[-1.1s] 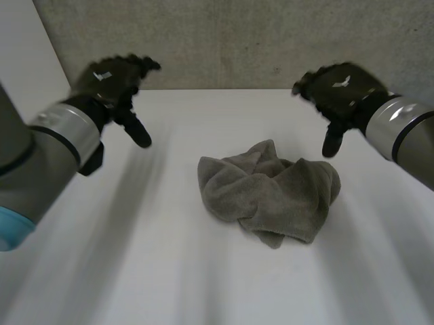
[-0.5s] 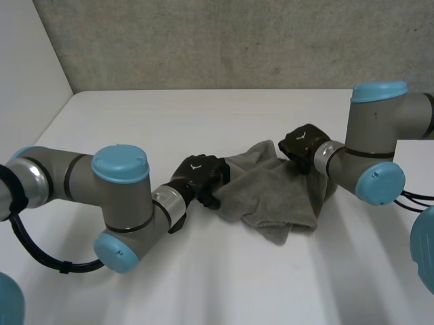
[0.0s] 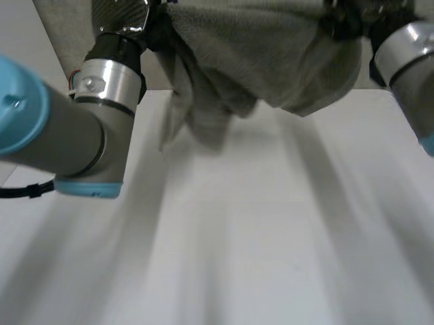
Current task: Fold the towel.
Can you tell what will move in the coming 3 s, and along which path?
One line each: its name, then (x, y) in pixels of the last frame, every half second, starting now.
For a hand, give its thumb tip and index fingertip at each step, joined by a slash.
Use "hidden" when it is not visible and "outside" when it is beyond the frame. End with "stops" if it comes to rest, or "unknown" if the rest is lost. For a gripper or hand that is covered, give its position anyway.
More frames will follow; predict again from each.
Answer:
gray towel: (256, 64) (245, 123) (234, 182) (231, 194) (232, 193) (232, 193) (239, 160)
left robot hand: (165, 44)/(170, 22) (152, 130)/(162, 89) (140, 217)/(154, 156) (143, 238)/(159, 180) (134, 231)/(151, 184) (128, 219)/(144, 190) (88, 149)/(103, 129)
right robot hand: (341, 36)/(325, 27) (323, 106)/(302, 77) (304, 176)/(279, 127) (306, 195)/(285, 169) (338, 212)/(315, 186) (352, 214)/(331, 188) (398, 145)/(384, 126)

